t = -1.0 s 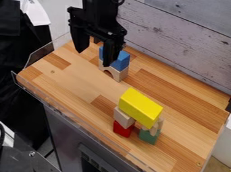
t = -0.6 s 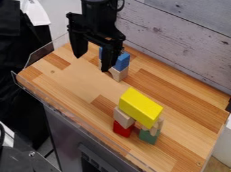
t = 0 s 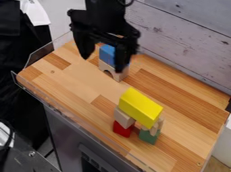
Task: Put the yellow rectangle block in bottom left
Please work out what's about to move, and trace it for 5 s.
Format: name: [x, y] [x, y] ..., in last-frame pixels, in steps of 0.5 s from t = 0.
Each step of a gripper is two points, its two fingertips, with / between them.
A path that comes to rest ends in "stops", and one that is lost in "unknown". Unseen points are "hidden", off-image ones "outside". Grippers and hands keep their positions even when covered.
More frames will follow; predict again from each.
yellow rectangular block: [140, 108] [140, 108] [140, 108] [140, 108] [140, 108] [140, 108] [140, 108] [141, 108] [142, 107] [129, 83] [116, 60]
black robot gripper: [85, 59]/[118, 73] [103, 74]/[142, 80] [118, 85]/[154, 74] [130, 100]/[156, 77] [136, 122]/[159, 98] [136, 125]/[157, 102] [135, 120]/[154, 97] [138, 121]/[156, 99] [139, 120]/[152, 101] [125, 96]/[140, 79] [111, 72]/[128, 57]

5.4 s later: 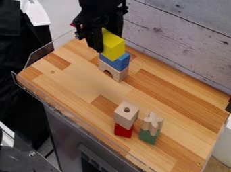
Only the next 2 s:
yellow rectangular block: [106, 42] [93, 61] [80, 80] [84, 82] [88, 85]
black robot gripper: [100, 52]/[118, 39] [87, 71]/[104, 58] [74, 90]/[90, 77] [80, 92]/[94, 79] [83, 94]/[98, 81]

